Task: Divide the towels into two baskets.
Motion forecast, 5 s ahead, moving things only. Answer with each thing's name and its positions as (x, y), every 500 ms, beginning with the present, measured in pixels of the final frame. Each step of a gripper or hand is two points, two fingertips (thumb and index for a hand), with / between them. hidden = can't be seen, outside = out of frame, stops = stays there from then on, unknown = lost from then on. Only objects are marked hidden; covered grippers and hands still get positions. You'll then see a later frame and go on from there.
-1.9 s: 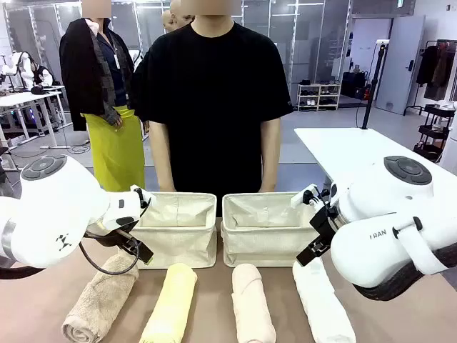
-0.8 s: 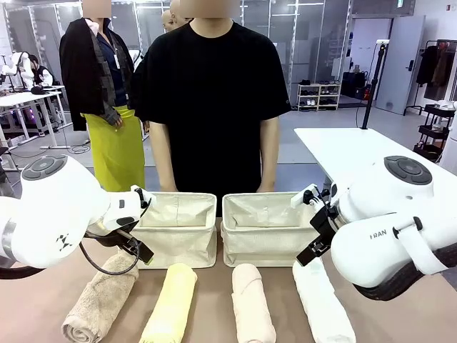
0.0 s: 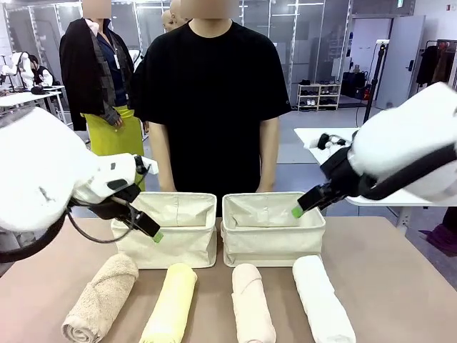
hand on the right: (255, 207)/(261, 220) (256, 207)/(261, 220) (256, 207)/(261, 220) (257, 207)/(263, 220) (258, 207)/(264, 220) (258, 207)/(264, 220) (256, 204)/(261, 217) (262, 167)/(260, 176) (270, 182)/(275, 197) stops
robot's left gripper: (160, 235)/(139, 223) (81, 189)/(89, 194) outside outside outside stops
robot's right gripper: (319, 205)/(296, 211) (356, 199)/(348, 178) (429, 194)/(435, 163) outside outside outside outside outside outside outside outside

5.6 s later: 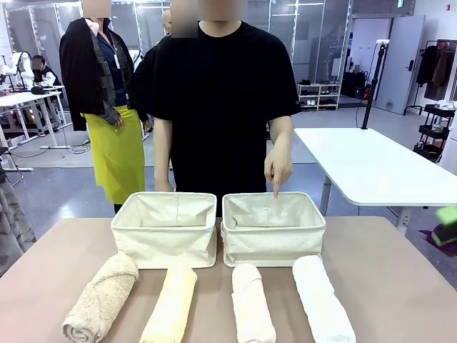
white rolled towel: (323, 302) (323, 302) (323, 302) (323, 302) (323, 302) (323, 302) (324, 302) (326, 303) (329, 303) (328, 297) (323, 266)
robot's right gripper: (438, 243)/(442, 226) (411, 279)/(403, 282) (352, 280)/(330, 289) (337, 279)/(311, 289) (338, 279)/(312, 290) (345, 282)/(311, 292) (337, 285)/(302, 290) (336, 294)/(301, 297) (332, 299)/(311, 302) (328, 297)/(311, 299) (319, 259)/(305, 264)

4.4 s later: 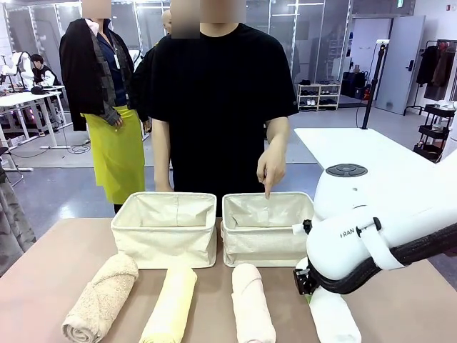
white rolled towel: (328, 303) (324, 271) (320, 247) (311, 229) (281, 203) (268, 197) (268, 201) (267, 203) (268, 207) (268, 213) (267, 224)
hand on the right: (261, 182)/(267, 198) (261, 182)/(267, 198) (261, 181)/(267, 197) (261, 180)/(267, 197) (262, 180)/(268, 196) (263, 181)/(269, 196) (265, 187)/(271, 201) (266, 195)/(271, 208) (266, 202)/(271, 215) (266, 207)/(271, 220) (266, 207)/(271, 220)
robot's right gripper: (327, 299)/(314, 300) (319, 268)/(304, 272) (312, 242)/(300, 248) (308, 235)/(298, 243) (267, 193)/(265, 204) (259, 196)/(261, 205) (260, 197)/(262, 207) (259, 204)/(261, 213) (262, 208)/(264, 217) (263, 201)/(266, 217) (262, 198)/(265, 215)

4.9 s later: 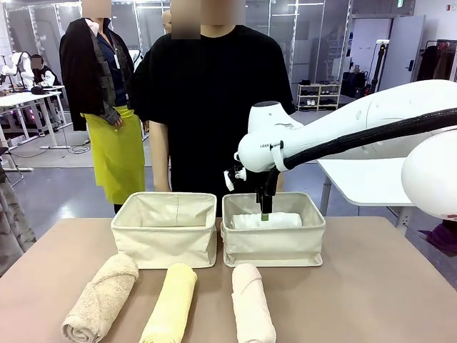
hand on the left: (171, 208)/(166, 221) (171, 208)/(166, 221) (172, 208)/(166, 221) (172, 207)/(167, 220) (173, 207)/(167, 220) (173, 207)/(167, 220) (173, 207)/(167, 220) (173, 207)/(167, 220) (173, 207)/(168, 220) (177, 207)/(172, 220) (184, 206)/(178, 219)
hand on the right: (266, 207)/(271, 220) (266, 207)/(271, 220) (266, 207)/(271, 220) (266, 207)/(271, 220) (266, 207)/(271, 220) (266, 207)/(271, 220) (266, 207)/(271, 220) (266, 207)/(271, 220) (266, 207)/(271, 220) (268, 187)/(270, 196) (271, 167)/(272, 176)
robot's right gripper: (262, 199)/(266, 216) (262, 198)/(266, 215) (262, 198)/(266, 215) (262, 195)/(265, 212) (290, 180)/(286, 185) (370, 177)/(369, 160) (422, 202)/(417, 178) (455, 210)/outside outside stops

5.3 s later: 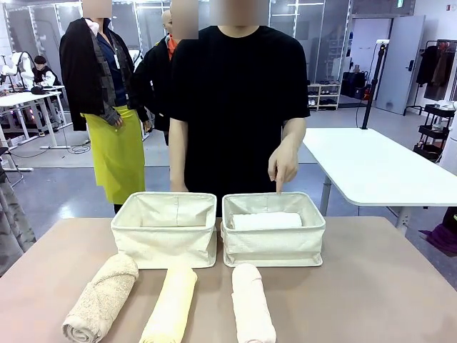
hand on the left: (189, 204)/(182, 217) (186, 202)/(179, 215) (182, 204)/(176, 217) (172, 205)/(167, 218) (168, 205)/(163, 218) (171, 205)/(165, 218) stops
robot's right gripper: outside outside (451, 214)/(456, 186) (417, 226)/(402, 202) (356, 246)/(328, 231) (325, 257)/(293, 247) (331, 253)/(300, 242) (304, 285)/(263, 284) (287, 300)/(245, 303) (274, 307)/(234, 306) (269, 311)/(231, 308)

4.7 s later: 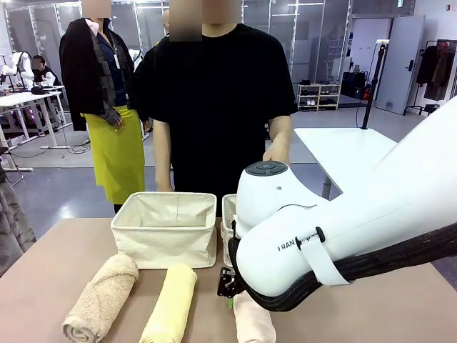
pale pink rolled towel: (253, 307) (253, 308) (253, 300) (252, 284) (254, 267) (256, 249) (256, 229) (256, 206) (257, 199) (257, 203) (262, 211)
hand on the right: (267, 176)/(273, 192) (268, 176)/(275, 193) (268, 176)/(275, 193) (268, 176)/(275, 193) (268, 176)/(275, 193) (268, 176)/(275, 193) (268, 176)/(275, 193) (269, 174)/(274, 186) (266, 185)/(271, 197) (264, 200)/(269, 213) (265, 206)/(270, 219)
robot's right gripper: (271, 309)/(232, 307) (268, 312)/(233, 309) (258, 314)/(239, 313) (258, 284)/(235, 284) (263, 245)/(242, 254) (264, 241)/(245, 250) (259, 230)/(243, 241) (257, 200)/(251, 212) (258, 198)/(253, 210) (258, 201)/(254, 213) (262, 210)/(259, 220)

